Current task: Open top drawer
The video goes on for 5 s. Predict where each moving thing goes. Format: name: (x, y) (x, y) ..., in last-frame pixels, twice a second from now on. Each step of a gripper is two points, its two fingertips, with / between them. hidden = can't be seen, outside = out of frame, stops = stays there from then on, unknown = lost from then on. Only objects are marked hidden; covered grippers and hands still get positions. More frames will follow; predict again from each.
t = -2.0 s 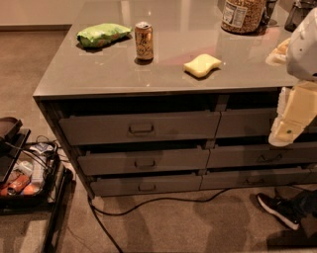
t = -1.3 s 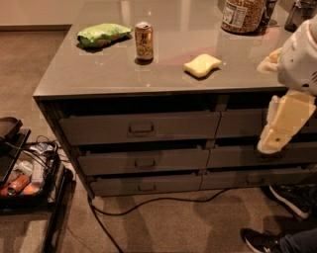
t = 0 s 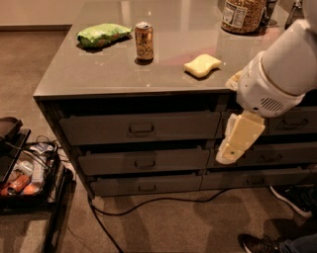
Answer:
robot gripper: (223, 162)/(227, 85) (208, 166)/(213, 93) (193, 170)/(199, 100) (182, 173)/(189, 104) (179, 173)/(188, 103) (158, 179)/(170, 110) (154, 180)/(168, 113) (155, 179)/(169, 111) (153, 177)/(168, 111) (151, 174)/(167, 112) (148, 171)/(165, 112)

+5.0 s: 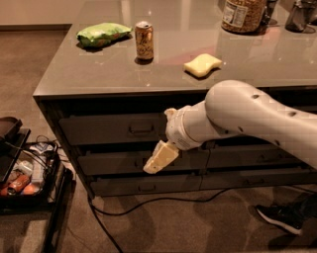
robot gripper: (148, 171)/(165, 112) (149, 169)/(169, 114) (145, 163)/(164, 112) (140, 158)/(159, 110) (138, 159)/(157, 111) (129, 161)/(147, 114) (131, 161)/(149, 115) (131, 159)/(149, 114) (129, 154)/(147, 111) (126, 149)/(146, 108) (126, 146)/(145, 108)

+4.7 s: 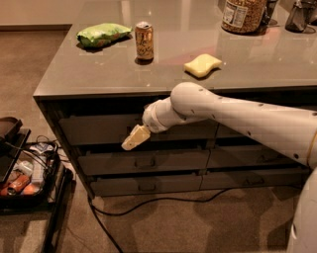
robot gripper: (126, 148)/(145, 107) (126, 146)/(145, 108) (126, 146)/(144, 109) (127, 145)/(144, 110) (127, 142)/(142, 111) (130, 134)/(140, 114) (133, 125)/(137, 117) (133, 125)/(137, 117) (134, 123)/(138, 116) stops

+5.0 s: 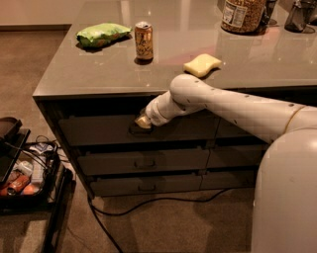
robot gripper: (135, 122)/(139, 116) (135, 122)/(139, 116) (136, 122)/(139, 116) (134, 127)/(140, 114) (131, 137)/(143, 110) (130, 143)/(147, 108) (132, 144)/(150, 108) (133, 142)/(149, 108) (133, 133)/(146, 110) (136, 125)/(144, 112) (139, 121)/(143, 113)

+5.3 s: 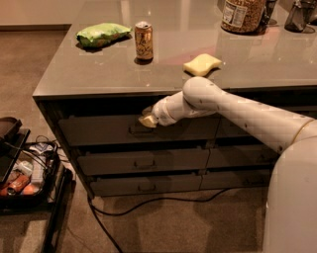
robot gripper: (139, 120)/(143, 113) (138, 119)/(141, 113) (138, 119)/(141, 113) (137, 123)/(141, 113) (134, 133)/(143, 112) (132, 142)/(145, 110) (133, 146)/(148, 109) (133, 145)/(148, 109) (135, 143)/(150, 109) (136, 134)/(148, 110) (138, 126)/(147, 111)

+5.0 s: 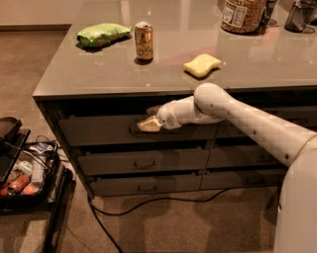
gray drawer: (141, 128) (141, 129) (140, 130) (140, 136) (141, 139) stops
robot gripper: (138, 126)/(147, 111) (140, 121)/(145, 113) (141, 120)/(143, 115) (142, 125)/(143, 121) (141, 128)/(142, 125) (139, 130)/(142, 124) (135, 137)/(145, 122) (133, 144)/(148, 121) (130, 151)/(151, 120) (129, 157)/(153, 120) (131, 160)/(156, 122)

